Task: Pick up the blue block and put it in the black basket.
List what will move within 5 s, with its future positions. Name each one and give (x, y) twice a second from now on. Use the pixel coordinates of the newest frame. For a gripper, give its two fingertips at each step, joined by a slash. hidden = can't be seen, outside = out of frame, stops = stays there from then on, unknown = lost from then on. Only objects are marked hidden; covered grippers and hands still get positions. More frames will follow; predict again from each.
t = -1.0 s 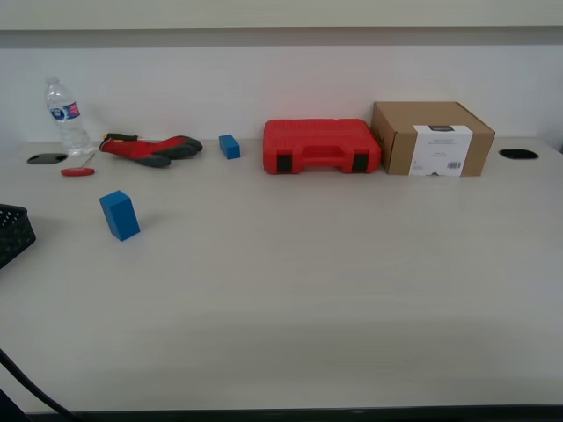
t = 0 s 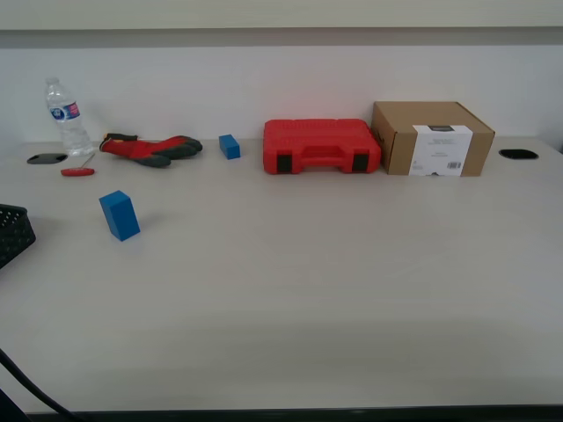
robot's left gripper: outside (87, 7)/(87, 7) (92, 155)/(112, 163) (99, 193)/(126, 210) (128, 222)/(140, 229) (120, 178)/(132, 184) outside outside outside outside outside

